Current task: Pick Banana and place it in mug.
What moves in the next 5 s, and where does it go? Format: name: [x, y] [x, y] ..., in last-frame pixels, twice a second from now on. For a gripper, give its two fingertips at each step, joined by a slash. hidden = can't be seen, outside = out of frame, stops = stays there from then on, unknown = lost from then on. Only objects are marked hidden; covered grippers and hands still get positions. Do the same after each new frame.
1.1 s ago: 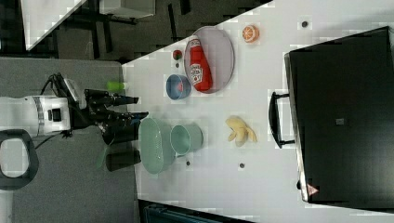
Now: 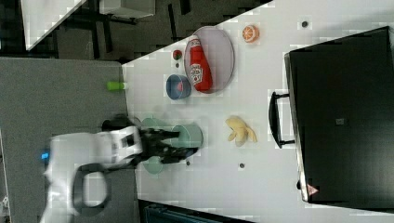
yellow peeled plush banana: [241, 130] [241, 131] [240, 131] [235, 130] [230, 129] [208, 132] [172, 138] [149, 142] [157, 141] [165, 139] [173, 139]
black robot gripper: [180, 134]/[198, 150] [214, 135]/[225, 143] [239, 135]/[245, 138] [236, 135]/[241, 137] [234, 134]/[238, 136] [213, 138]/[217, 140] [176, 146]/[180, 148] [152, 151]/[156, 153] [160, 149]/[164, 151] [168, 147]/[171, 149] [169, 143]/[174, 147]

